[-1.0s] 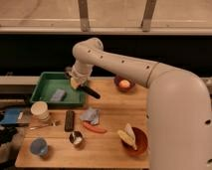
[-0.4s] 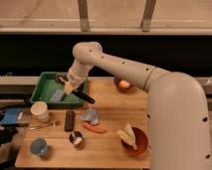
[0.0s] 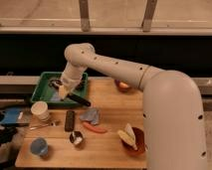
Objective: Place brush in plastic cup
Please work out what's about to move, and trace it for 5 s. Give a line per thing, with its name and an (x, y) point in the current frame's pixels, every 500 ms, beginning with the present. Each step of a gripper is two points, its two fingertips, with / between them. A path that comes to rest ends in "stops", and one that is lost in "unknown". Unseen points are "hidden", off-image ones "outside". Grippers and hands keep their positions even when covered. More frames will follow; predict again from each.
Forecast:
black-handled dish brush: (69, 93) (70, 93) (64, 97) (54, 108) (47, 119) (45, 124) (45, 129) (48, 135) (50, 139) (52, 139) (52, 138)
robot's right gripper: (65, 96)/(66, 95) (66, 95)/(67, 95) (61, 98)/(62, 98) (51, 112)/(52, 111) (44, 127)/(45, 126) (44, 129)/(45, 128) (43, 134)/(44, 133) (46, 140)/(47, 139) (47, 145)/(48, 144) (49, 145)/(50, 144) (51, 145)/(51, 143)

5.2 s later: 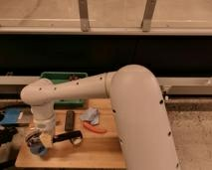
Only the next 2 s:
black-handled dish brush: (52, 138) (53, 137) (53, 137) (52, 138) (51, 149)
blue plastic cup: (39, 147) (38, 147) (37, 148) (35, 151) (33, 163)
robot's right gripper: (51, 145)/(52, 143) (52, 143)/(52, 141) (52, 149)/(54, 139) (50, 152)/(54, 137) (50, 152)/(54, 136)

